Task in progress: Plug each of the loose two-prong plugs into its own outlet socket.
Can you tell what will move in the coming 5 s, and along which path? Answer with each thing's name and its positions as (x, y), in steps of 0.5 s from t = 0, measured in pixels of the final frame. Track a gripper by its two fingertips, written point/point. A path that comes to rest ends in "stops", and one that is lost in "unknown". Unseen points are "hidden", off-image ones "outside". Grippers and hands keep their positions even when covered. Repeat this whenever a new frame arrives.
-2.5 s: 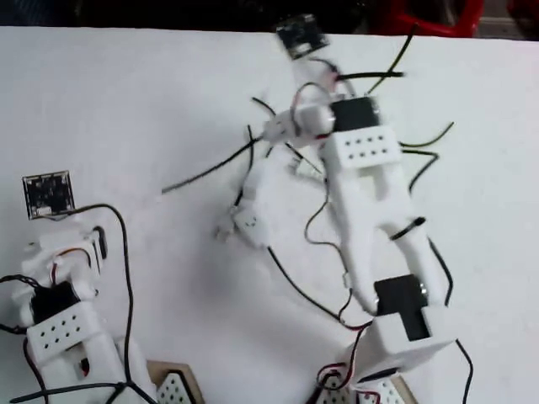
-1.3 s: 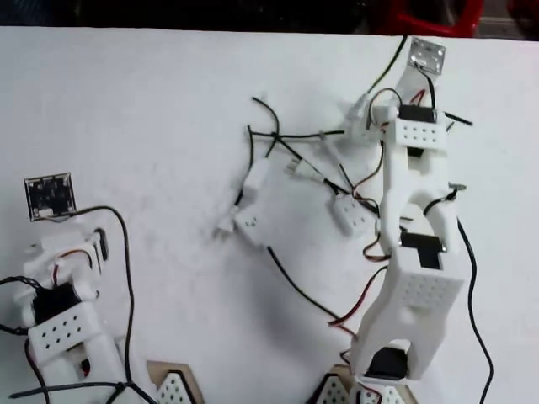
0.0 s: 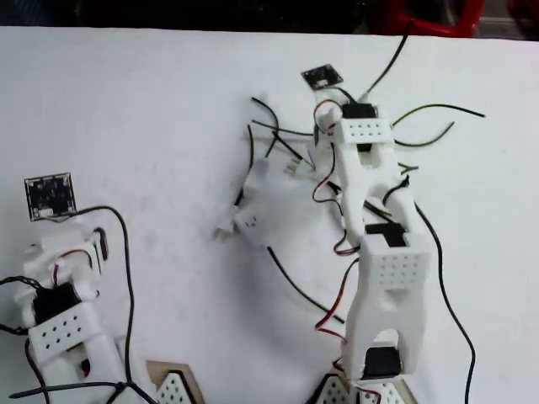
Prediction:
white socket with inserted plugs and black cords: (349, 141) hidden hidden hidden hidden (372, 160) (376, 187) (435, 143) (429, 108) (425, 124) (426, 137)
right gripper: (335, 151)/(355, 141) (335, 140)/(357, 132) (335, 129)/(358, 122) (335, 118)/(359, 113) (347, 142)/(368, 142) (358, 167)/(376, 172) (379, 187)/(396, 200) (423, 148)/(441, 152) (417, 107)/(445, 115) (356, 123)/(392, 125) (312, 151)/(344, 145)

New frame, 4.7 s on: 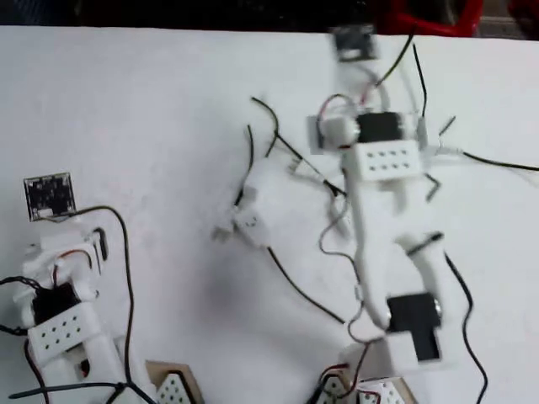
white two-prong plug with black cord: (306, 171) (306, 171) (305, 170) (303, 165) hidden hidden (396, 168) (402, 211) (402, 221) (416, 235) (434, 255)
right gripper: (322, 140)/(358, 136) (305, 158)/(335, 152) (293, 171)/(315, 164) (300, 158)/(312, 152) (315, 124)/(329, 122) (351, 135)/(365, 139) (385, 161)/(399, 169) (395, 196)/(410, 203) (401, 204)/(415, 211) (409, 220)/(425, 227) (438, 241)/(455, 248)

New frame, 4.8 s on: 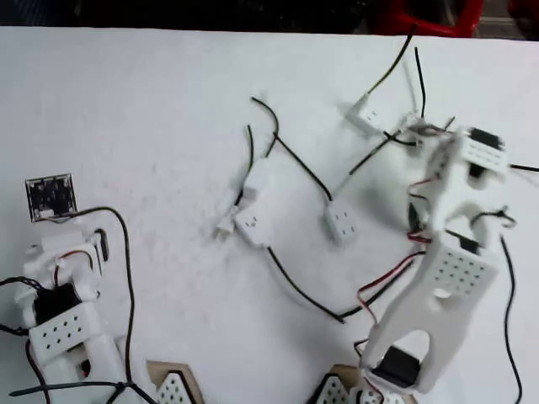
white two-prong plug with black cord: (426, 245) (446, 271) (448, 274) (448, 274) (443, 275) (434, 280) (427, 261) (427, 228) (422, 237) (418, 242) (418, 242)
right gripper: (415, 231)/(432, 237) (473, 255)/(488, 264) (457, 263)/(465, 282) (446, 266)/(452, 284) (441, 268)/(446, 284) (436, 272)/(440, 287) (429, 259)/(436, 263) (424, 235)/(436, 225) (417, 244)/(430, 233) (412, 251)/(427, 238) (409, 253)/(427, 238)

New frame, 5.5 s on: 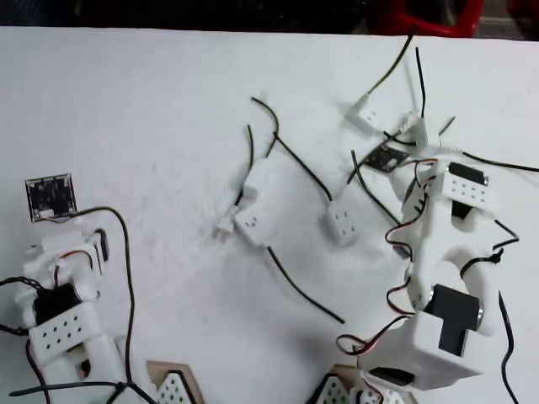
white two-prong plug with black cord: (418, 242) (418, 243) (417, 246) (416, 251) (419, 251) (419, 251) (419, 255) (418, 257) (411, 254) (389, 236) (332, 218)
left gripper: (104, 253)/(93, 253) (104, 253)/(93, 253) (104, 253)/(93, 253) (104, 253)/(93, 253) (104, 253)/(92, 253) (104, 252)/(92, 252) (104, 253)/(93, 253) (104, 253)/(93, 253) (106, 253)/(95, 253) (120, 244)/(108, 243) (154, 224)/(142, 216)
right gripper: (406, 255)/(427, 238) (407, 256)/(428, 239) (407, 257)/(427, 242) (409, 259)/(426, 247) (414, 260)/(428, 249) (415, 260)/(429, 249) (415, 263)/(428, 252) (414, 265)/(427, 254) (408, 262)/(421, 252) (386, 245)/(398, 236) (323, 229)/(335, 220)

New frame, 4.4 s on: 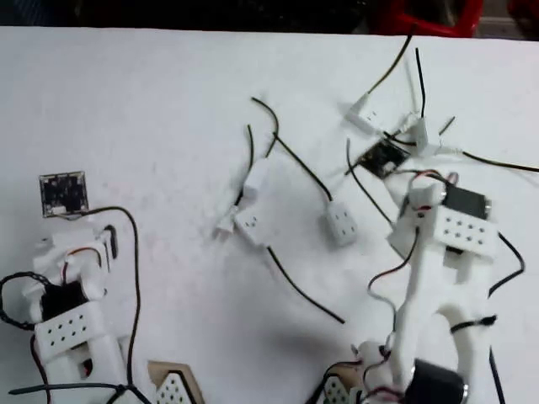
white two-prong plug with black cord: (403, 241) (332, 218) hidden hidden hidden hidden hidden hidden hidden hidden hidden
white outlet socket with black cord: (256, 178) (256, 178) (256, 178) (256, 178) (256, 178) (256, 178) (256, 178) (256, 178) (253, 176) (221, 167) (194, 179)
left gripper: (114, 249)/(102, 249) (147, 222)/(135, 219) (185, 230)/(171, 207) (224, 238)/(206, 195) (255, 240)/(231, 186) (257, 217)/(210, 192) (260, 203)/(229, 183) (275, 187)/(247, 169) (264, 183)/(244, 169) (230, 173)/(213, 161) (204, 176)/(187, 165)
right gripper: (400, 250)/(413, 241) (328, 227)/(340, 219) (302, 234)/(315, 225) (277, 240)/(289, 231) (263, 239)/(274, 232) (291, 212)/(303, 207) (325, 190)/(338, 188) (335, 183)/(349, 183) (336, 183)/(349, 183) (336, 183)/(349, 183) (331, 185)/(344, 185)

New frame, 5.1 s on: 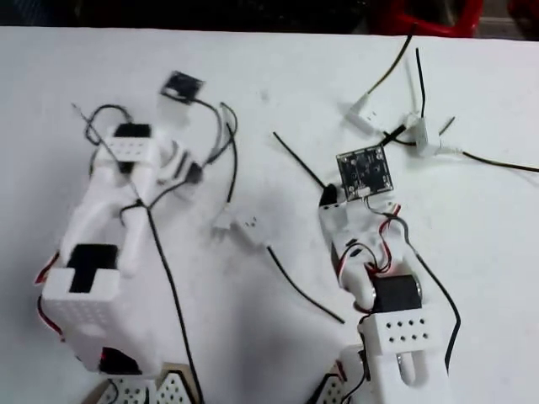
white outlet socket with black cord: (189, 183) (190, 182) (191, 182) (196, 183) (205, 187) (211, 189) stops
left gripper: (200, 178)/(183, 167) (202, 181)/(184, 169) (203, 184)/(186, 171) (208, 189)/(191, 173) (216, 195)/(199, 178) (219, 190)/(200, 173) (190, 182)/(169, 169) (153, 196)/(134, 184) (153, 212)/(135, 200) stops
right gripper: (329, 186)/(343, 185) (329, 186)/(343, 185) (329, 186)/(343, 185) (329, 186)/(343, 185) (329, 186)/(343, 185) (325, 188)/(338, 187) (299, 198)/(312, 195) (253, 206)/(265, 200) (206, 199)/(217, 190) (199, 195)/(211, 187) (193, 191)/(204, 184)

